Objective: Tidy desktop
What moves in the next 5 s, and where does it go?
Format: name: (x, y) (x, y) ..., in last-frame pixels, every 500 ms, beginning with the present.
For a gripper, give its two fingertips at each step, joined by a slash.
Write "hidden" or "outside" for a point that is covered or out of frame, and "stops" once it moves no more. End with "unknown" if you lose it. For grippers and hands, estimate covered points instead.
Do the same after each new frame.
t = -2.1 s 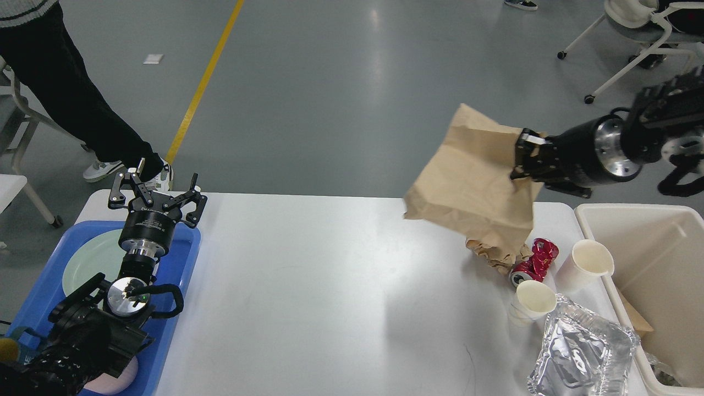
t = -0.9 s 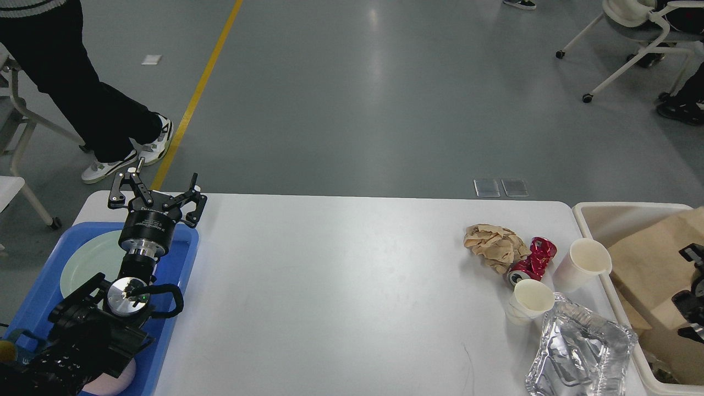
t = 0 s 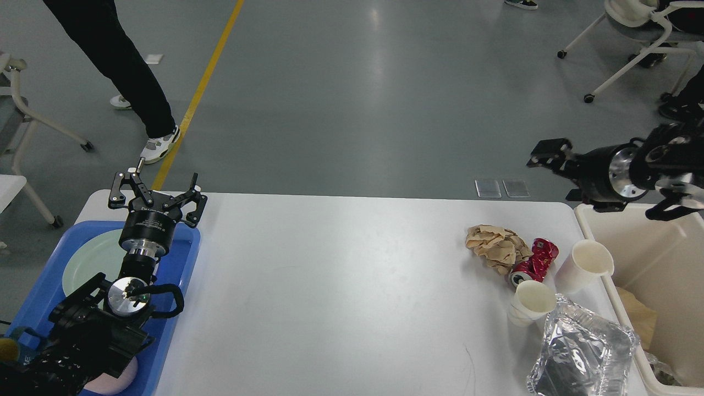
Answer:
white paper cup: (584, 265) (584, 265) (583, 265) (580, 265) (588, 247) (521, 163) (505, 171) (664, 219) (628, 277) hidden hidden
robot's right gripper: (506, 178)/(546, 205) (498, 257)/(545, 273) (580, 242)/(625, 263) (605, 271)/(610, 275) (610, 253)/(610, 253) (541, 169)/(541, 169) (509, 176)/(509, 176) (695, 229)/(695, 229) (661, 236)/outside (602, 191)/(646, 213) (463, 223)/(509, 243)

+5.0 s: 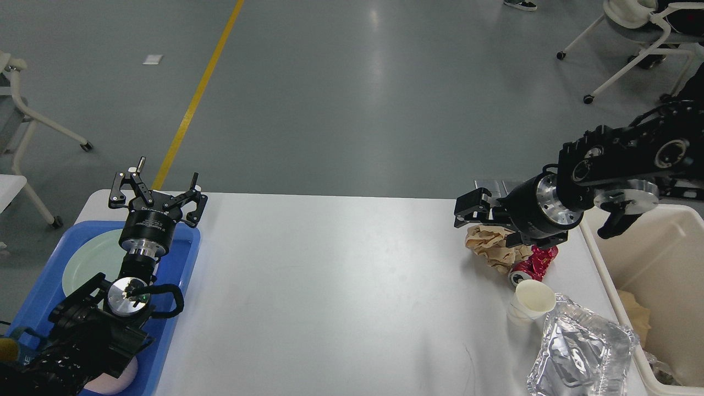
crumpled brown paper: (496, 246) (496, 246) (492, 245) (484, 241) (485, 231) (473, 210) (462, 181) (538, 205) (678, 235) (677, 270) (640, 324)
robot's right gripper: (460, 224)/(507, 243) (508, 234)/(550, 252) (500, 235)/(537, 257) (472, 238)/(501, 255) (491, 241)/(491, 241) (488, 235)/(488, 235) (470, 192)/(470, 192) (562, 207)/(562, 207) outside (693, 250)/outside (656, 209)/outside

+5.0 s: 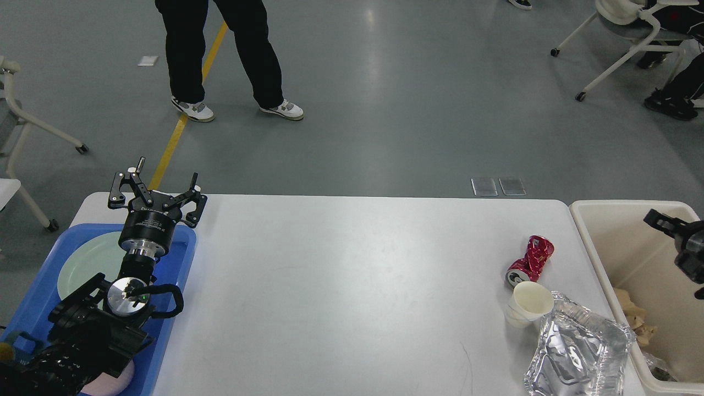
crushed red can: (535, 262) (535, 262) (535, 262) (535, 262) (534, 262) (531, 265) (525, 241) (491, 182) (576, 218) (648, 248) hidden
robot's right gripper: (665, 220)/outside (498, 193)/(541, 215) (441, 216)/(487, 230) (525, 230)/(566, 245) (537, 270)/(573, 283) (534, 275)/(534, 275) (535, 249)/(535, 249) (458, 177)/(458, 177) (589, 221)/(589, 221) (634, 241)/(680, 262) (602, 210)/(645, 230)

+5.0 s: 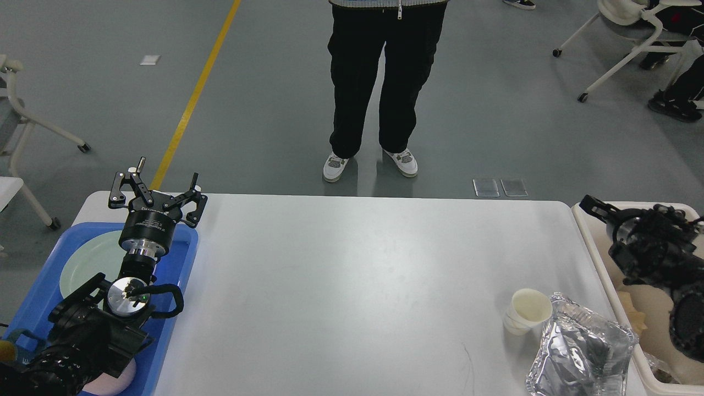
white paper cup: (528, 312) (528, 312) (528, 312) (528, 312) (530, 313) (528, 300) (528, 282) (497, 224) (496, 183) (668, 225) hidden
robot's right gripper: (602, 209)/(644, 230) (463, 168)/(502, 193) (499, 237)/(542, 260) (518, 299)/(563, 321) (524, 311)/(546, 323) (545, 311)/(545, 311) (544, 299)/(544, 299) (485, 215)/(485, 215) (528, 188)/(528, 188) (688, 234)/(688, 234) (676, 243)/outside

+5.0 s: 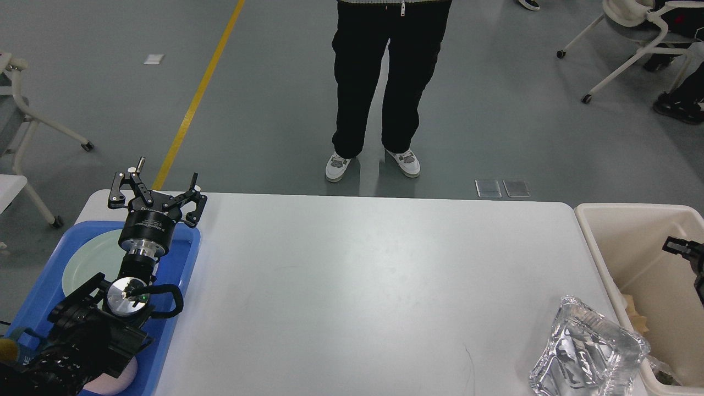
crumpled foil tray: (588, 355) (588, 355) (588, 355) (588, 355) (588, 354) (577, 327) (545, 239) (593, 265) (642, 291) (649, 326) (649, 326)
robot's right gripper: (674, 241)/outside (542, 172)/(581, 198) (505, 253)/(552, 276) (542, 311)/(581, 330) (551, 330)/(551, 330) (554, 314)/(554, 314) (495, 188)/(495, 188) (559, 205)/(559, 205) (646, 219)/(696, 233) (626, 223)/(672, 238) (531, 137)/(546, 172)

